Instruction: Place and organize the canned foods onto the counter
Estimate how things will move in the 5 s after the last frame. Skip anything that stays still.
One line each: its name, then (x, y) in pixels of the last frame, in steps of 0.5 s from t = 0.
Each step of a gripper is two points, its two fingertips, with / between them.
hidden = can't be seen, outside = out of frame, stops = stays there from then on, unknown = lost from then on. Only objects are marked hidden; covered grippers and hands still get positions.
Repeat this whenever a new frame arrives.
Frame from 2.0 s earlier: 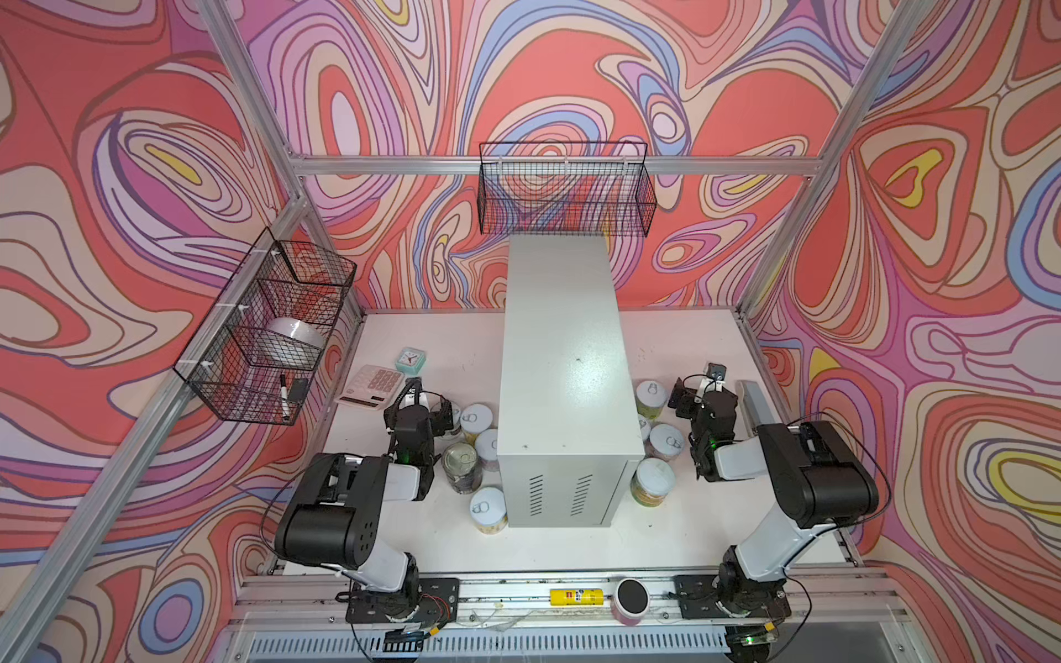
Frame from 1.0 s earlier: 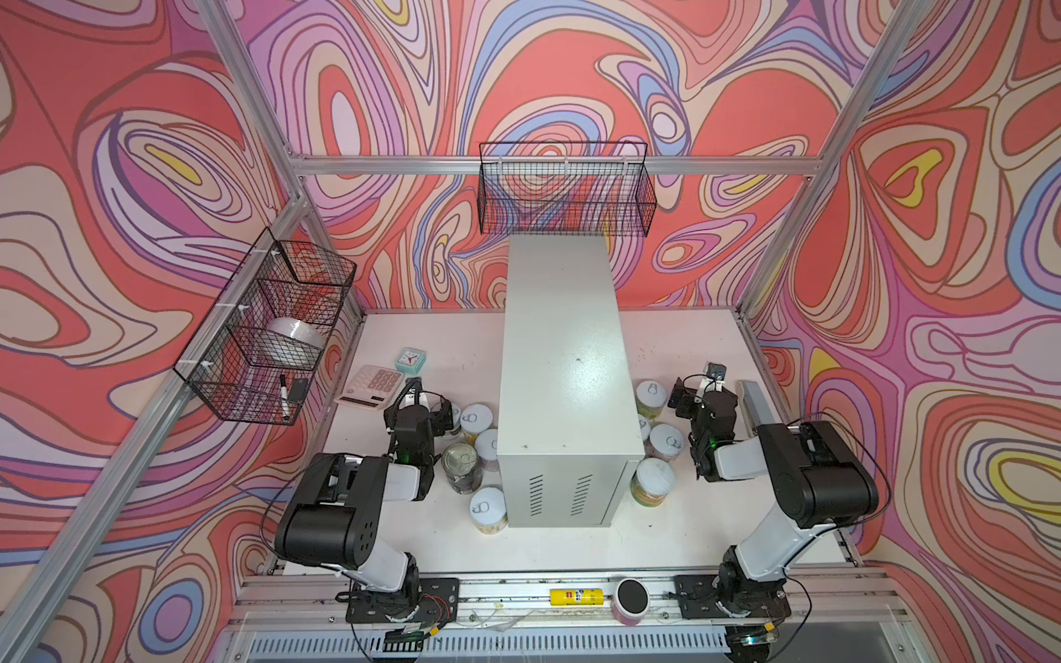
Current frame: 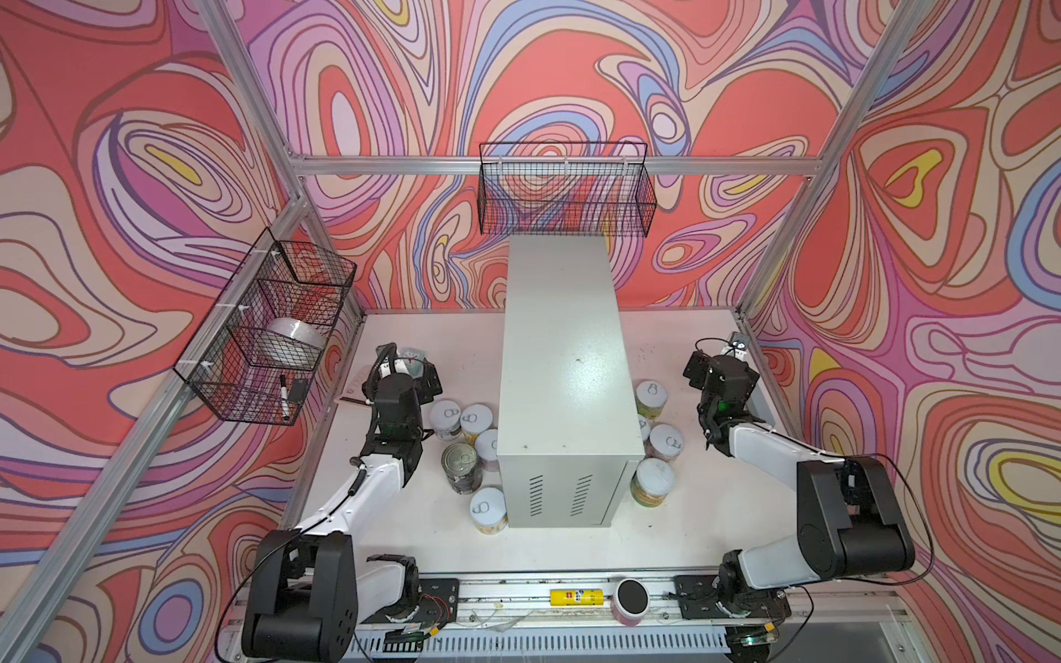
robot's left gripper: (381, 372)/(424, 360) (411, 406)/(457, 396) (409, 433)/(454, 423) (424, 463)/(470, 453) (432, 485)/(476, 475) (439, 475)/(480, 464) (441, 471)/(480, 460) (441, 465)/(477, 453) (439, 467)/(470, 459) (422, 422)/(457, 414) (406, 322)/(449, 319)
robot's right gripper: (700, 352)/(739, 365) (680, 367)/(722, 381) (676, 386)/(716, 399) (665, 401)/(705, 412) (657, 402)/(697, 413) (657, 401)/(696, 412) (656, 402)/(695, 413) (656, 403)/(693, 413) (655, 401)/(692, 411) (657, 396)/(695, 407) (661, 379)/(699, 393)

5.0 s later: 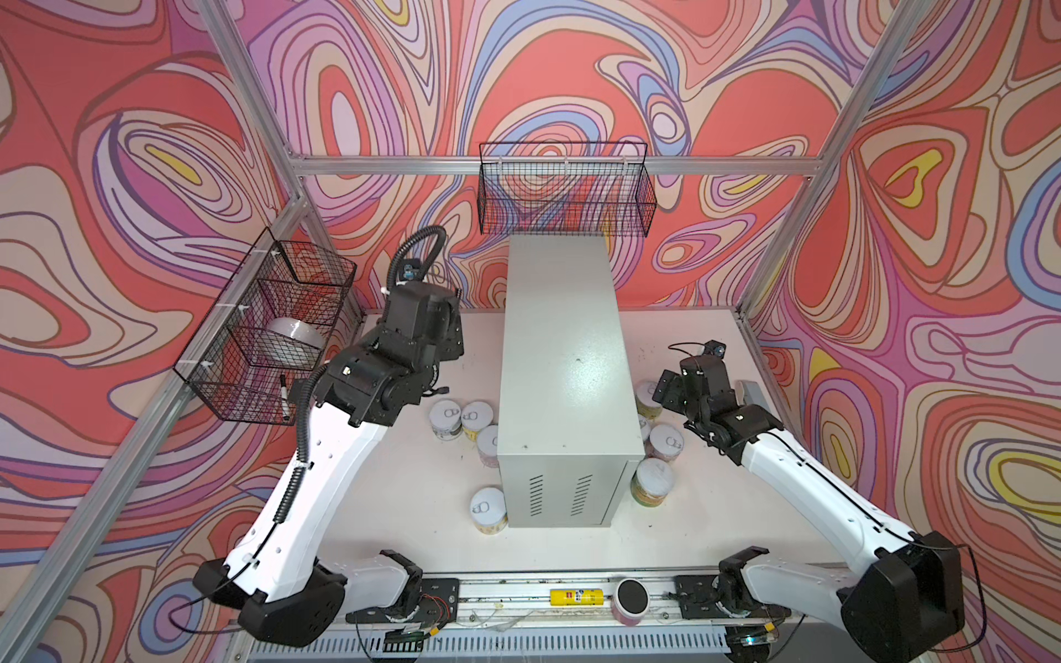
dark blue can: hidden (474, 265) (533, 278) (549, 287) (552, 289) (551, 282) (550, 274) (539, 262) (533, 245) (531, 238) (530, 237)
robot's left gripper: (406, 322)/(449, 319) (459, 262)/(502, 262) (527, 281)/(565, 288) (537, 284)/(573, 292) (529, 282)/(572, 292) (530, 291)/(554, 297) (523, 284)/(559, 292) (517, 270)/(546, 276) (516, 254)/(543, 259) (515, 252)/(549, 257) (504, 242)/(552, 252)
robot's right gripper: (661, 379)/(699, 393) (665, 360)/(704, 373) (678, 309)/(715, 319) (646, 311)/(678, 309) (624, 322)/(657, 316) (624, 319)/(657, 314) (621, 315)/(656, 310) (619, 312)/(653, 308) (614, 312)/(649, 309) (613, 312)/(647, 309) (663, 324)/(708, 328)

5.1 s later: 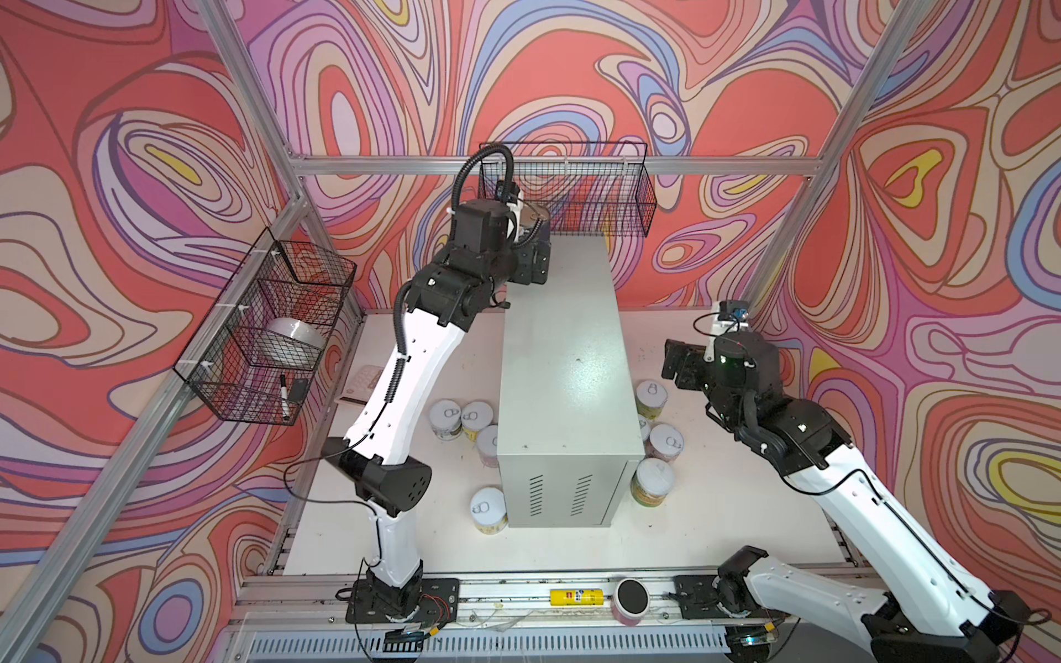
green and orange can with white lid: (652, 482) (652, 482) (652, 482) hidden hidden hidden hidden hidden hidden hidden (648, 302)
robot's left gripper: (497, 239)/(547, 249) (492, 304)/(546, 320) (435, 359)/(492, 369) (425, 396)/(478, 402) (431, 405)/(482, 409) (425, 412)/(472, 409) (435, 409)/(481, 405) (433, 405)/(480, 401) (426, 382)/(473, 379) (426, 378)/(473, 376) (451, 384)/(493, 383)
robot's right gripper: (667, 343)/(715, 348) (662, 426)/(705, 435) (638, 469)/(681, 475) (639, 484)/(678, 491) (640, 471)/(679, 482) (641, 468)/(678, 479) (645, 469)/(678, 481) (652, 472)/(685, 484) (652, 403)/(690, 410) (671, 356)/(715, 360) (639, 303)/(684, 298)

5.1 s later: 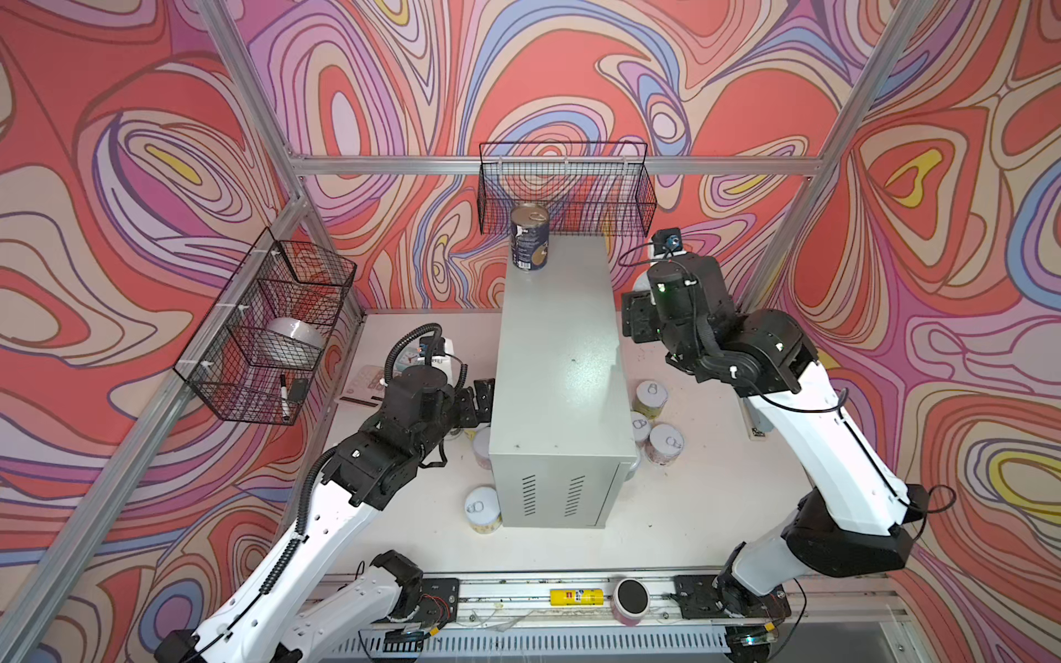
green and orange can with white lid: (648, 302) (607, 303) (591, 307) (590, 307) (590, 308) (590, 308) (590, 308) (588, 306) (586, 292) (584, 272) (580, 255)
robot's right gripper: (628, 298)/(672, 292) (580, 302)/(619, 289) (576, 310)/(611, 299) (568, 307)/(605, 296) (557, 291)/(602, 278) (592, 263)/(635, 251) (613, 310)/(634, 302) (589, 333)/(613, 326) (577, 309)/(599, 303) (580, 286)/(602, 283) (575, 267)/(595, 265)

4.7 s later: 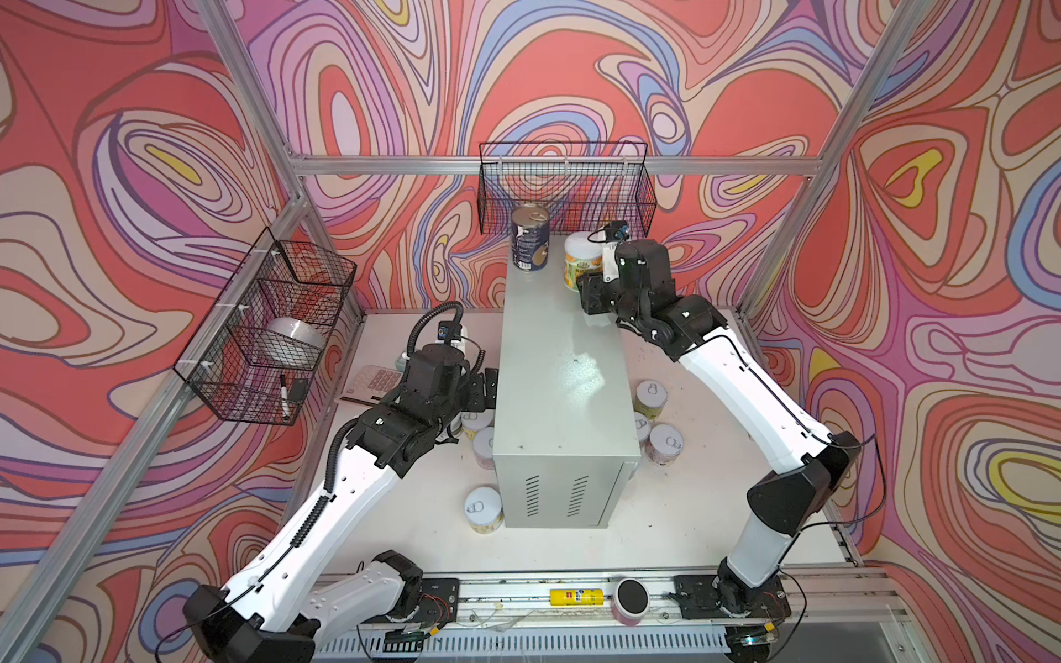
robot's left gripper: (455, 372)/(499, 374) (458, 373)/(501, 375) (458, 373)/(502, 376) (435, 389)/(483, 388) (409, 459)/(455, 450) (445, 488)/(490, 485) (455, 505)/(500, 502) (455, 514)/(497, 508) (462, 513)/(503, 506) (453, 514)/(489, 504) (441, 511)/(482, 499)
robot's right gripper: (579, 279)/(600, 277) (574, 261)/(594, 260) (575, 256)/(594, 255) (582, 267)/(614, 265) (619, 286)/(654, 284) (650, 329)/(689, 331) (645, 344)/(684, 347) stops

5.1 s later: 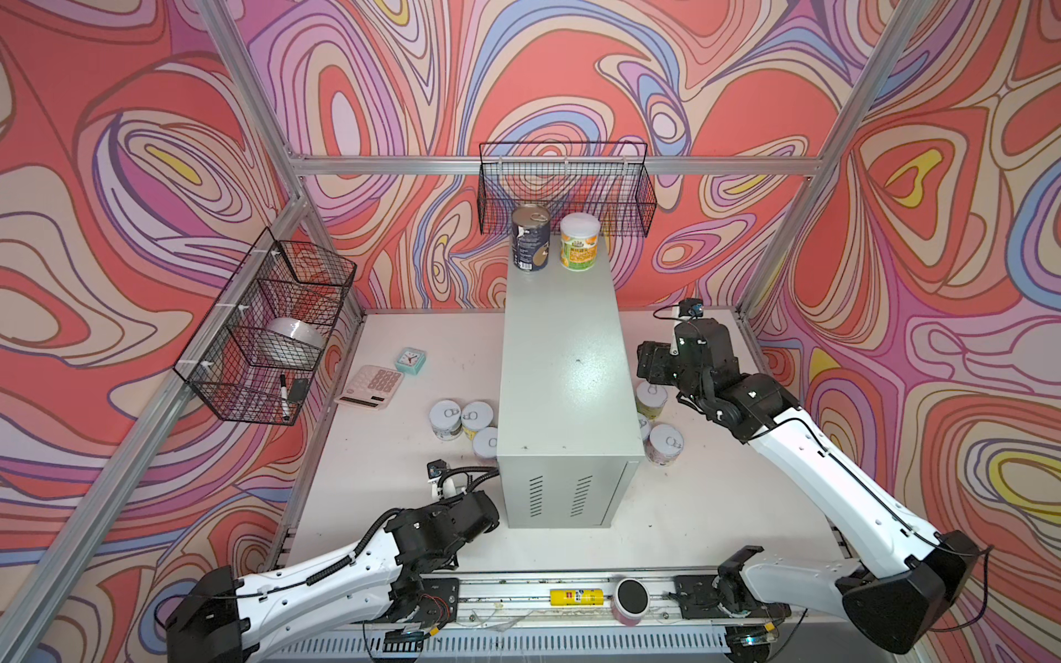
yellow and white pull-tab can: hidden hidden hidden hidden hidden (499, 285) (511, 288) (524, 291) stops
robot's left gripper: (442, 511)/(482, 499) (443, 508)/(478, 497) (442, 502)/(474, 493) (419, 463)/(454, 451) (387, 344)/(432, 340) (472, 266)/(513, 272) (502, 281)/(539, 285) (511, 281)/(546, 284) (512, 272)/(560, 276) (510, 247)/(552, 252) (509, 310)/(549, 320)
robot's right gripper: (640, 348)/(677, 351) (637, 349)/(673, 352) (635, 346)/(671, 349) (641, 344)/(677, 348) (657, 324)/(694, 331) (670, 289)/(708, 299) (666, 274)/(704, 283) (663, 275)/(700, 283) (662, 276)/(699, 284) stops

